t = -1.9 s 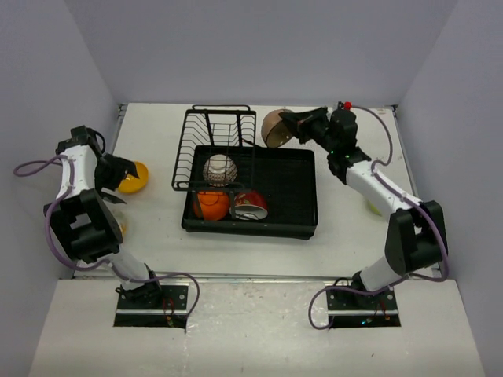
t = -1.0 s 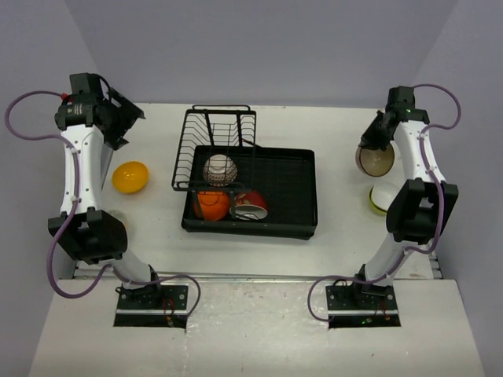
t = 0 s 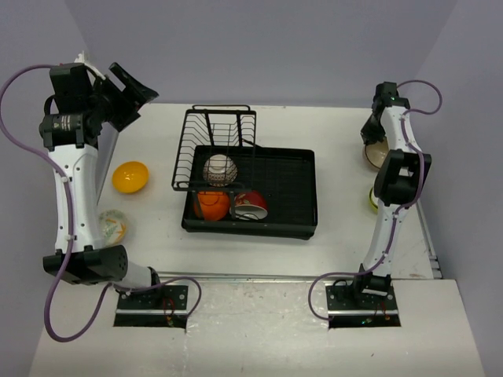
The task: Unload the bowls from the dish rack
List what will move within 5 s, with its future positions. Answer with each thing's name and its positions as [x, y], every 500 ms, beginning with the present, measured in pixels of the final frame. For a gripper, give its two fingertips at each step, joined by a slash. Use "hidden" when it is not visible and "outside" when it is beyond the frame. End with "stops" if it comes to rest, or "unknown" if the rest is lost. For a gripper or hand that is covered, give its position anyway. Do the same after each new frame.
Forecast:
red bowl with white interior: [251, 205] [251, 205] [251, 205] [251, 205] [251, 205] [251, 205] [250, 205] [249, 204] [247, 203] [245, 197] [267, 187]
robot's left gripper: [139, 112]/[156, 93] [140, 117]/[157, 99] [144, 146]/[160, 125] [151, 151]/[162, 127] [156, 148]/[161, 123] [156, 134]/[159, 109] [157, 132]/[160, 107] [161, 132]/[163, 107] stops
robot's right gripper: [368, 144]/[368, 144] [363, 140]/[371, 144] [339, 113]/[355, 122] [305, 159]/[304, 174] [269, 189]/[268, 203] [254, 199]/[256, 211] [248, 203]/[250, 213] [245, 193]/[246, 202] [244, 194]/[244, 195] [246, 189]/[245, 189] [266, 181]/[266, 181]

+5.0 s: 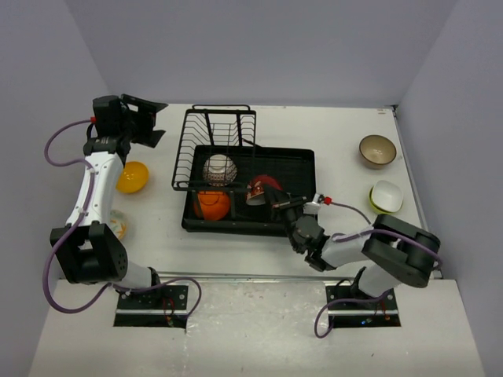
red bowl with white interior: [263, 190] [317, 144] [366, 143] [380, 140] [379, 147] [379, 150] [379, 150] hidden hidden hidden [379, 150]
brown and white patterned bowl: [220, 170] [220, 170] [220, 170] [220, 170] [220, 170] [220, 170] [220, 170] [220, 170] [222, 170] [227, 170] [234, 169]
robot's left gripper: [163, 129]/[166, 105] [163, 131]/[166, 107] [163, 139]/[169, 117] [161, 141]/[170, 120] [159, 137]/[168, 115] [160, 139]/[168, 117] [169, 145]/[176, 128] [194, 151]/[194, 151] [204, 163]/[204, 163] [209, 169]/[209, 169] [218, 165]/[218, 165]
robot's right gripper: [263, 184]/[263, 184] [308, 124]/[308, 125] [363, 132]/[363, 132] [366, 124]/[367, 124] [372, 138]/[372, 138] [364, 141]/[368, 143] [366, 112]/[379, 119] [334, 124]/[334, 124] [302, 154]/[302, 154] [292, 162]/[292, 162] [270, 164]/[274, 167]

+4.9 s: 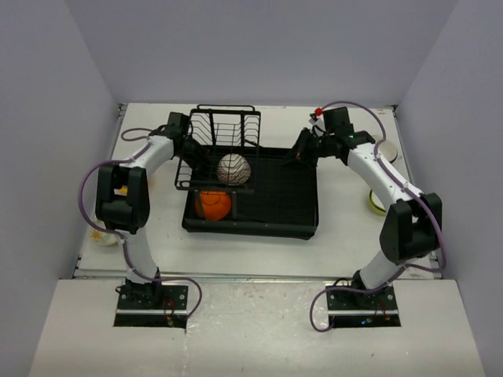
brown and white patterned bowl: [233, 170] [237, 169] [237, 169] [237, 169] [237, 167] [238, 166] [238, 166] [239, 166] [239, 162] stops
robot's right gripper: [280, 164]/[281, 165] [254, 161]/[264, 171] [245, 167]/[256, 178] [242, 166]/[254, 177] [241, 163]/[253, 175] [239, 159]/[252, 173] [240, 160]/[251, 172] [239, 161]/[250, 172] stops

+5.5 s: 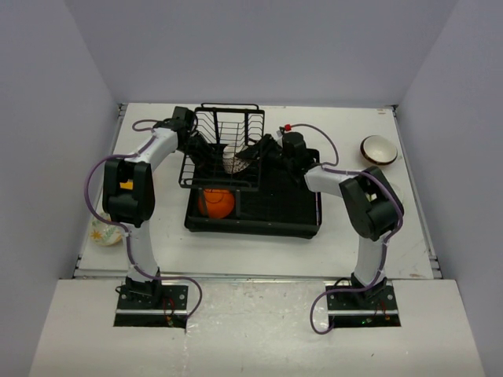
brown and white patterned bowl: [238, 159] [235, 157] [239, 171] [288, 163] [341, 153] [373, 146] [379, 146] [379, 146] [380, 147] hidden [381, 148]
robot's left gripper: [222, 166]/[222, 166] [223, 165]/[223, 165] [222, 159]/[222, 159] [216, 154]/[220, 148] [208, 158]/[213, 152] [206, 168]/[210, 162] [204, 170]/[209, 165] [203, 171]/[208, 166] [195, 176]/[195, 176] [191, 205]/[191, 205] [201, 206]/[201, 206]
robot's right gripper: [236, 156]/[241, 164] [233, 149]/[233, 150] [236, 164]/[236, 164] [271, 157]/[271, 157] [336, 148]/[337, 149] [363, 142]/[364, 142] [372, 146]/[372, 146] [368, 144]/[372, 145] [359, 131]/[380, 137] [321, 140]/[340, 146] [295, 174]/[311, 179]

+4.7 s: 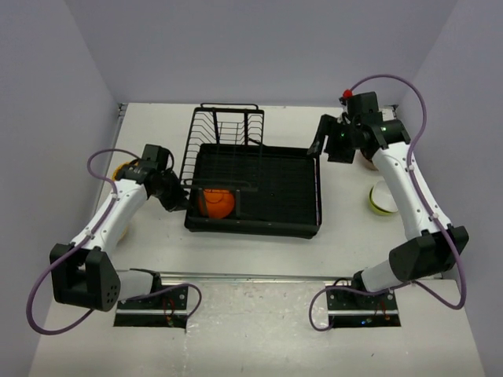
orange bowl: [216, 203] [224, 198] [237, 190] [237, 189] [237, 189] [237, 189] [237, 189] [237, 188] [236, 188] [234, 194] [232, 199]
robot's left gripper: [192, 207]/[192, 207] [206, 202]/[206, 202] [219, 195]/[219, 195] [218, 188]/[218, 188] [213, 184]/[213, 184] [216, 187]/[216, 187] [218, 186]/[218, 186] [218, 185]/[218, 185] [218, 185]/[218, 185] [219, 184]/[219, 184] [219, 181]/[219, 181]
robot's right gripper: [310, 152]/[328, 158] [290, 177]/[306, 182] [272, 176]/[289, 185] [267, 176]/[283, 187] [260, 175]/[270, 185] [249, 178]/[261, 190] [248, 179]/[259, 191] [245, 177]/[255, 188] [244, 179]/[251, 187] [241, 179]/[245, 187] [241, 186]/[245, 194]

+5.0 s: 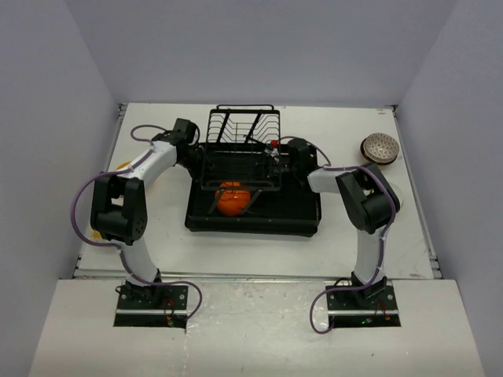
orange bowl: [233, 199] [229, 200] [224, 199] [218, 199] [214, 200] [211, 198] [208, 196] [206, 194] [207, 195] [212, 196] [228, 194]
robot's left gripper: [219, 181]/[219, 181] [219, 181]/[219, 181] [219, 182]/[219, 182] [219, 182]/[219, 182] [216, 178]/[216, 178] [216, 178]/[216, 178] [215, 177]/[215, 177] [217, 175]/[217, 175] [215, 156]/[215, 156] [210, 153]/[210, 153] [209, 151]/[209, 151]
robot's right gripper: [241, 184]/[244, 192] [240, 195]/[243, 201] [235, 194]/[236, 199] [227, 187]/[228, 192] [221, 187]/[222, 192] [222, 192]/[223, 197] [215, 196]/[216, 200] [213, 192]/[214, 194] [214, 192]/[214, 193] [217, 192]/[217, 193] [231, 186]/[231, 187]

